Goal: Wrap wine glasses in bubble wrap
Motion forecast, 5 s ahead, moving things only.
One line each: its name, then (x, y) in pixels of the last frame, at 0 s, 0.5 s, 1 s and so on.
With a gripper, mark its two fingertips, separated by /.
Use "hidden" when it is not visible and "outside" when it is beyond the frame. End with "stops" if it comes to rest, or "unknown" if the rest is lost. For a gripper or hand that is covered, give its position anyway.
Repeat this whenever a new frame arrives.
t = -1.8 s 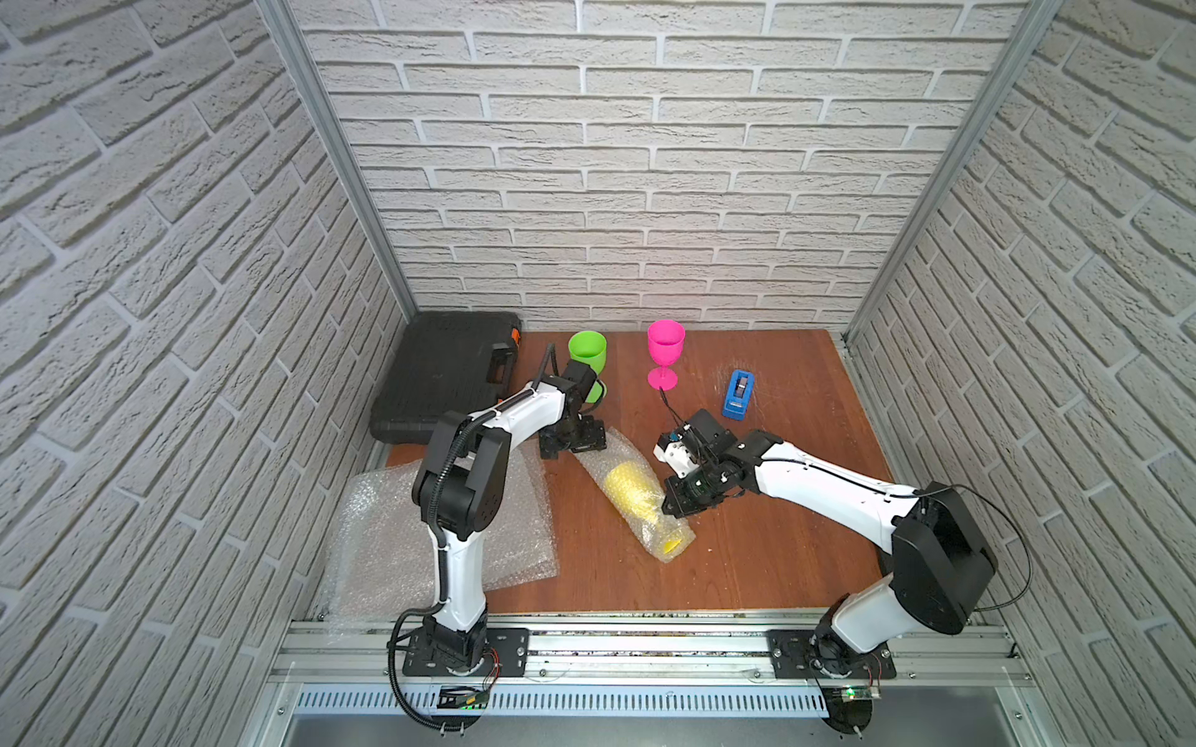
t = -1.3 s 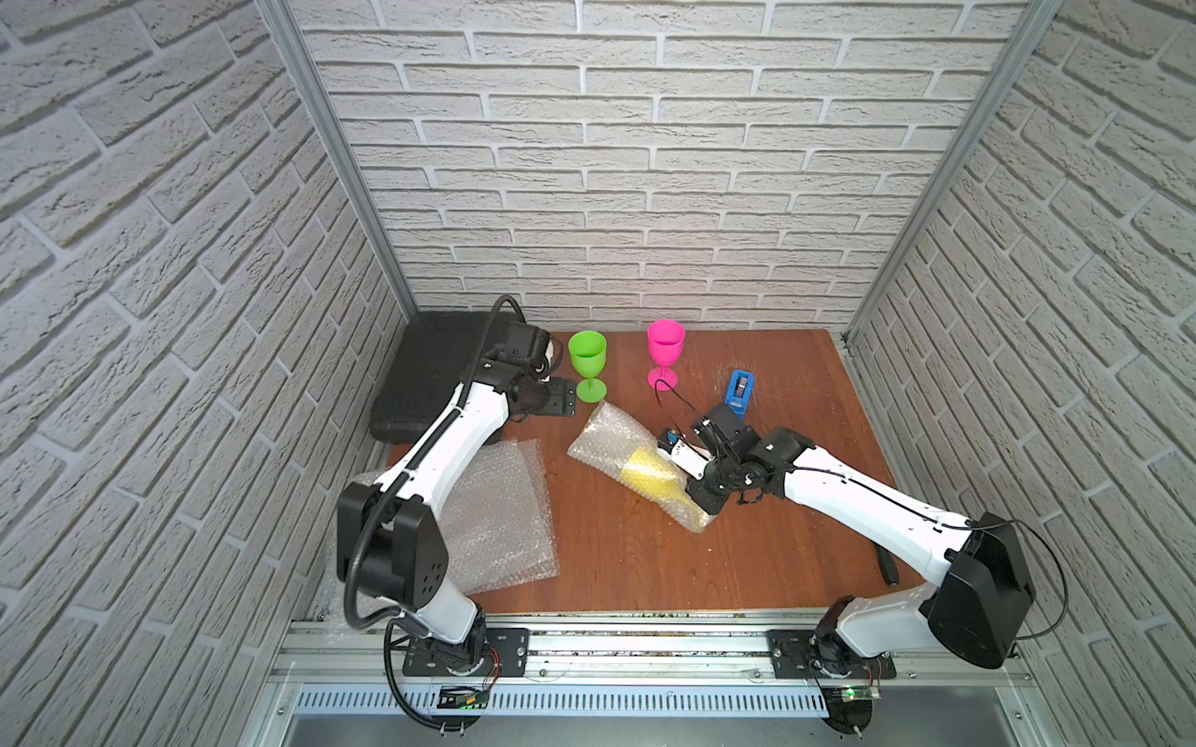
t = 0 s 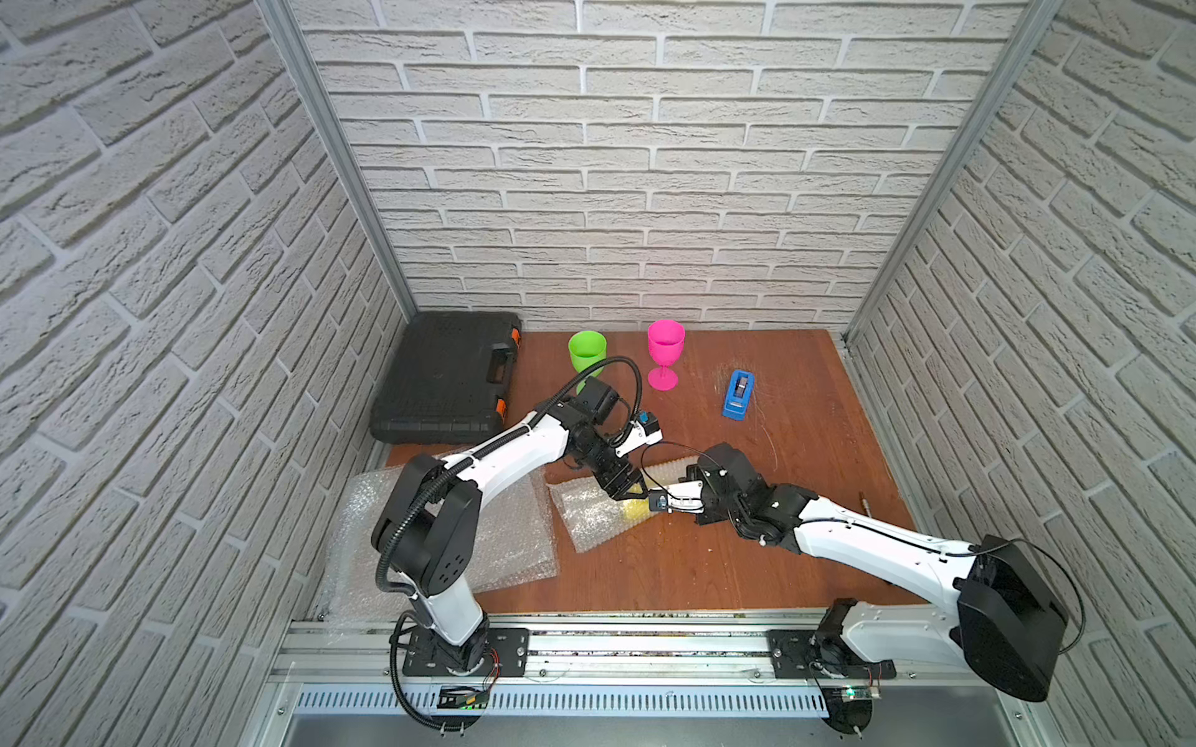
robot's left gripper: (631, 472)/(646, 495) (634, 487)/(638, 493) (627, 493)/(629, 496) (618, 493)/(620, 495) stops
robot's right gripper: (681, 482)/(681, 481) (681, 484)/(681, 483) (680, 487)/(682, 463) (726, 399)/(740, 394) (744, 395)/(750, 401) (739, 396)/(743, 401) (738, 397)/(740, 400) (738, 398)/(739, 398) (737, 395)/(737, 395) (738, 399)/(738, 399) (743, 394)/(747, 400)

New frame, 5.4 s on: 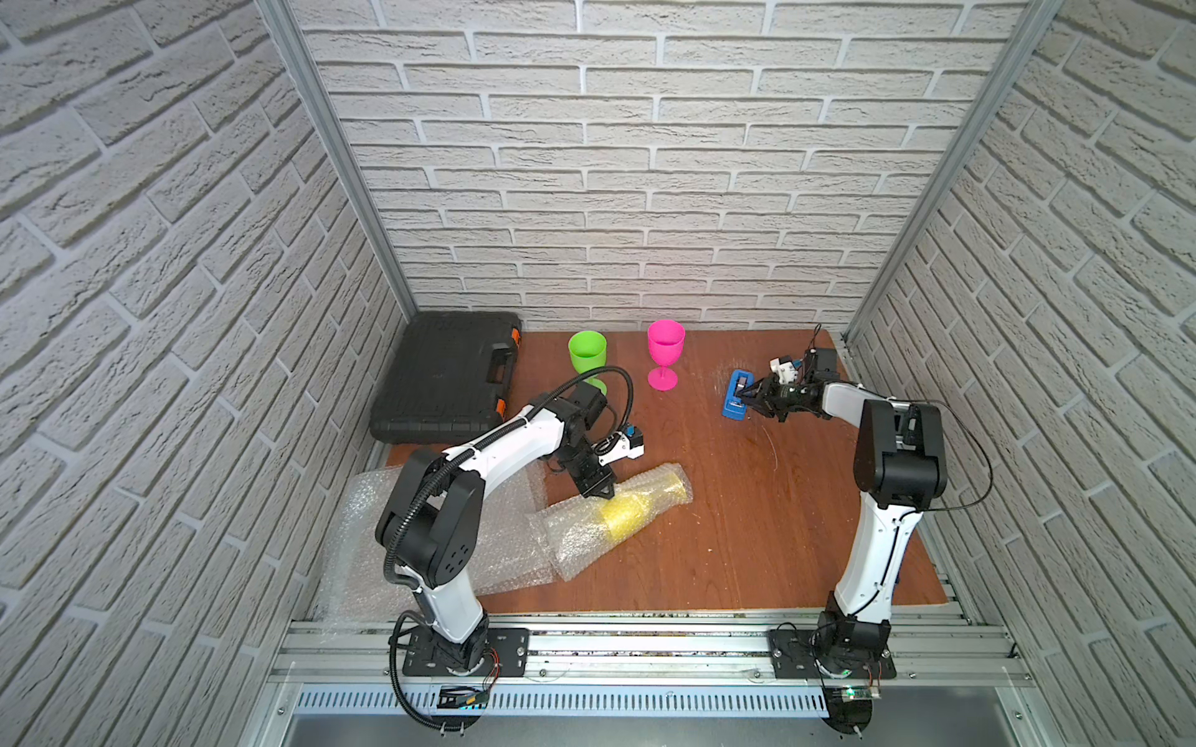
strip of clear tape: (738, 398) (738, 398) (736, 406) (732, 419) (728, 437) (725, 455) (732, 435) (728, 432) (727, 430) stops
robot's right gripper: (738, 394)/(742, 400) (736, 394)/(736, 395) (737, 395)/(737, 395) (731, 427)/(731, 427) (723, 455)/(723, 455) (717, 476)/(722, 483) (741, 417)/(750, 426) (729, 406)/(735, 413) stops

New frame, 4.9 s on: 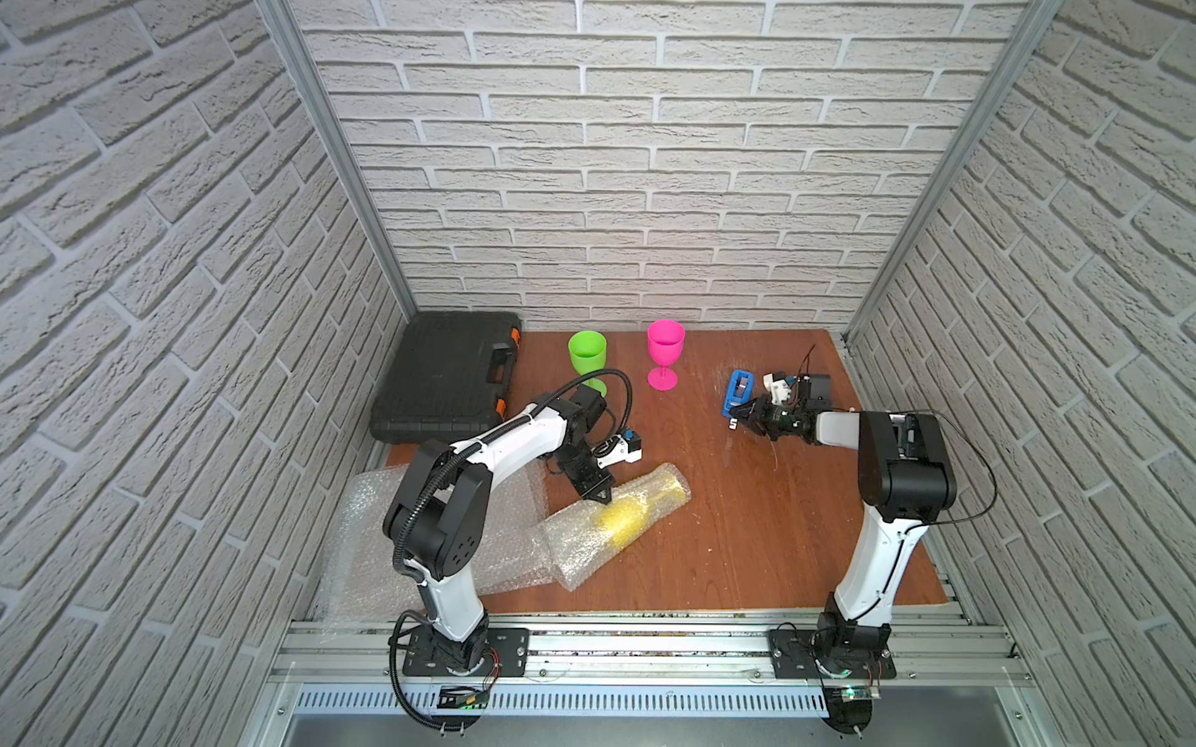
yellow wine glass in bubble wrap: (615, 523) (615, 523) (615, 523) (613, 519) (615, 517) (619, 519) (624, 523) (627, 526) stops
strip of clear tape: (733, 422) (733, 426) (734, 437) (737, 425) (720, 443) (671, 508) (645, 502) (640, 498) (645, 504) hidden hidden
robot's left gripper: (608, 501)/(609, 503) (608, 502)/(609, 503) (607, 501)/(608, 502) (606, 496)/(607, 497) (609, 492)/(609, 493) (614, 495)/(614, 496) (619, 499)/(619, 500) (623, 501)/(623, 502) (627, 508)/(627, 509) stops
robot's right gripper: (732, 411)/(735, 414) (735, 414)/(735, 414) (741, 428)/(741, 428) (741, 409)/(741, 409) (720, 429)/(720, 429) (675, 500)/(675, 500) (646, 491)/(646, 491) (639, 484)/(639, 484) (646, 487)/(646, 487) (666, 503)/(677, 496) (686, 493)/(698, 488)

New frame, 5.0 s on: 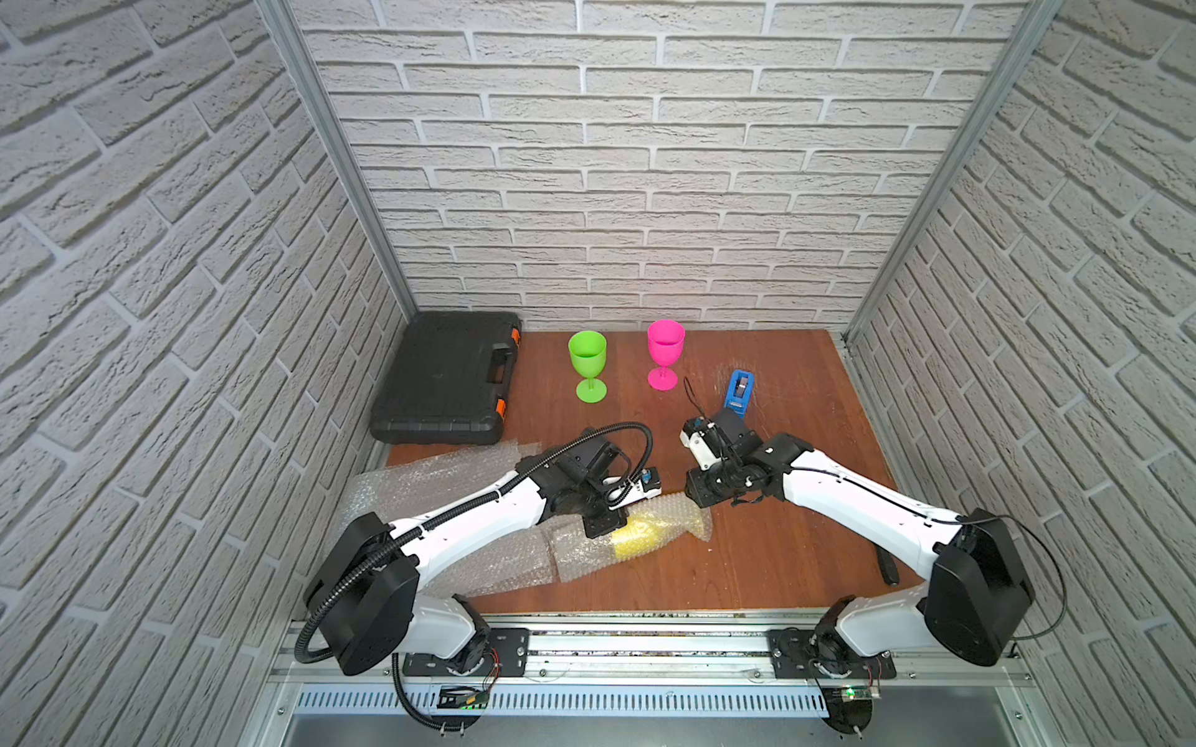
robot's right gripper: (686, 493)/(698, 488) (644, 492)/(644, 492) (676, 498)/(676, 498) (648, 511)/(649, 511) (675, 537)/(681, 537) (678, 513)/(682, 513) (677, 528)/(678, 528) (680, 508)/(689, 498) (686, 545)/(681, 509) (673, 544)/(659, 497) (664, 517)/(663, 515)

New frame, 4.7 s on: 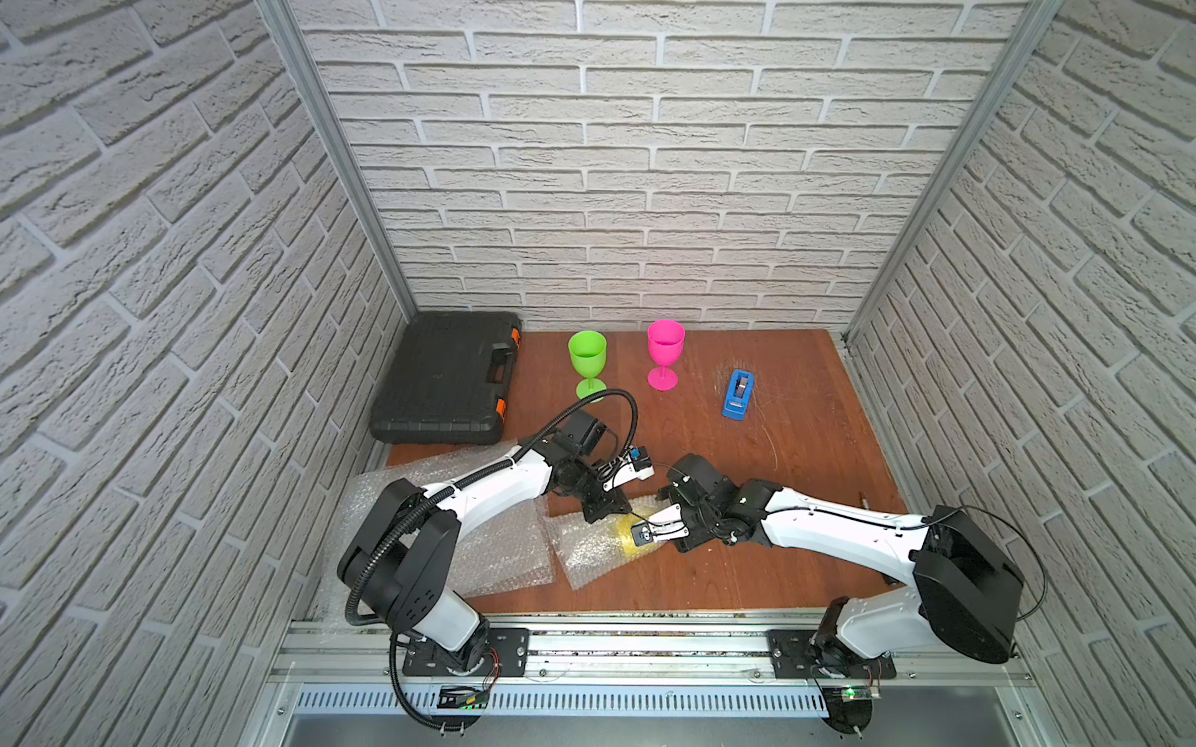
yellow wine glass in bubble wrap: (626, 534) (626, 530) (628, 476) (630, 460) (630, 462) (629, 464) (628, 467) (624, 471) (609, 484) (616, 491) (622, 496)
robot's left gripper: (629, 511)/(629, 512) (617, 479)/(623, 493) (552, 418)/(590, 455) (550, 436)/(583, 449) (571, 428)/(593, 444) (576, 434)/(597, 449) (577, 439)/(598, 454) (584, 450)/(585, 451) (599, 458)/(600, 459) (622, 480)/(623, 480) (619, 476)/(634, 487)
robot's right gripper: (669, 534)/(658, 500) (665, 515)/(664, 513) (675, 474)/(675, 472) (667, 478)/(668, 476) (666, 478)/(666, 476) (665, 478)/(666, 476) (665, 481)/(666, 479) (655, 486)/(655, 484) (621, 509)/(621, 507) stops

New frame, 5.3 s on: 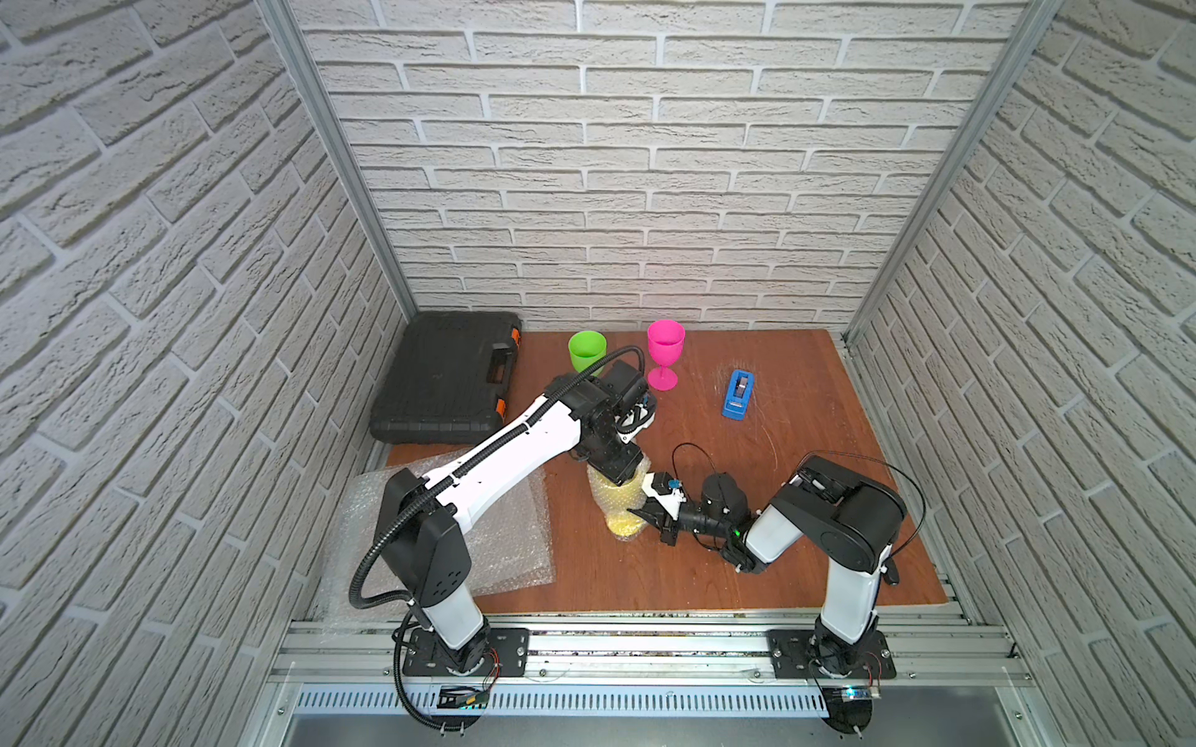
robot's left gripper: (608, 462)/(630, 478) (618, 452)/(631, 460) (630, 484)/(631, 485) (615, 472)/(632, 482) (616, 444)/(634, 454) (632, 468)/(633, 468) (618, 463)/(637, 471) (603, 432)/(627, 442) (555, 434)/(585, 438) (567, 466)/(593, 468) (594, 475)/(597, 475)

